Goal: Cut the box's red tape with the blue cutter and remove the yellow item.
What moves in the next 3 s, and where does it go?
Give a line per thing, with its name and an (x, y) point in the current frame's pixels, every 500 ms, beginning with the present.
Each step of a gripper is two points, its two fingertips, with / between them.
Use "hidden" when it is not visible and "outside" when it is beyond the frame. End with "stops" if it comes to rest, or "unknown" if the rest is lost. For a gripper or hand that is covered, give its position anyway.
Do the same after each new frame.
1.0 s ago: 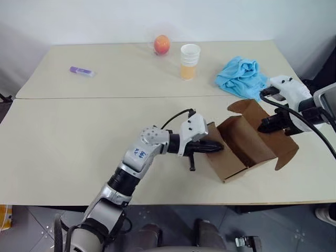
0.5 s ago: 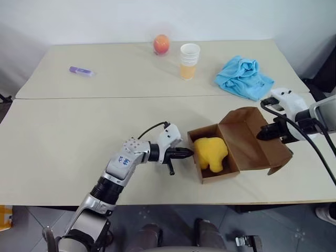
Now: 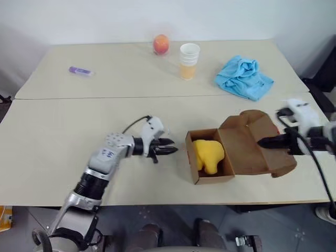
brown cardboard box: (238, 150) (229, 148) (237, 151) (236, 153) (236, 155) (233, 154) (228, 152)
yellow plush toy: (208, 155) (202, 153) (209, 155) (208, 154) (206, 153) (197, 134) (174, 92)
left gripper: (175, 142)/(178, 150) (115, 139)/(123, 158) (95, 144)/(104, 161) (143, 145)/(147, 160) (192, 145)/(189, 159) (200, 129)/(197, 139) (169, 90)/(170, 95)
right gripper: (258, 141)/(257, 143) (299, 109)/(286, 134) (278, 138)/(270, 173) (284, 140)/(272, 176) (290, 141)/(275, 179) (286, 136)/(270, 174) (272, 123)/(256, 159)

